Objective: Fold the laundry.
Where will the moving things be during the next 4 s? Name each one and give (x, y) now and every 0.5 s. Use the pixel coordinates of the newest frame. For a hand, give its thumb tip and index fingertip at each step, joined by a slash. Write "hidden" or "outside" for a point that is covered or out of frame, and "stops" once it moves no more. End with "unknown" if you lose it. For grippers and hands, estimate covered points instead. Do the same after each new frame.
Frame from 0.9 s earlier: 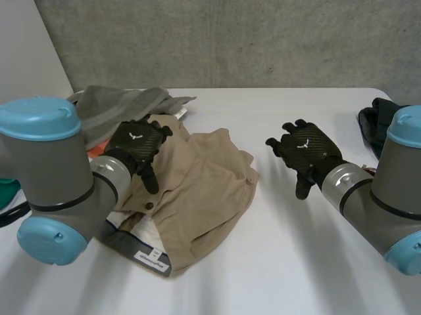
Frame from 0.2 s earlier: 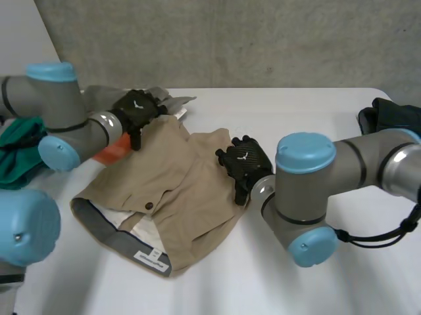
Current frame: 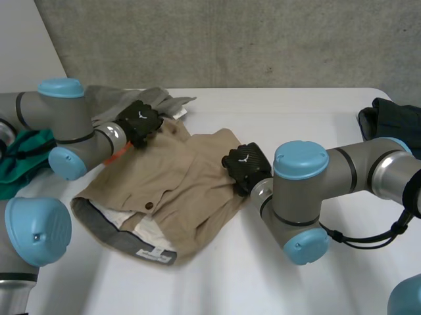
tan shorts: (168, 192) (220, 167) (246, 154) (241, 156) (239, 151) (230, 156) (223, 116) (230, 81) (241, 171)
left black-gloved robot hand: (141, 145)/(160, 125) (177, 168)/(188, 137) (175, 171)/(184, 123) (154, 173)/(171, 122) (157, 168)/(173, 135) (146, 132)/(159, 106) (134, 104)/(147, 77) outside (149, 255)/(175, 217)
right black-gloved robot hand: (239, 192)/(224, 163) (270, 127)/(258, 105) (291, 101)/(281, 64) (265, 187)/(258, 134) (256, 208)/(251, 176) (307, 136)/(302, 119) (352, 80)/(345, 67) outside (356, 224)/(343, 217)

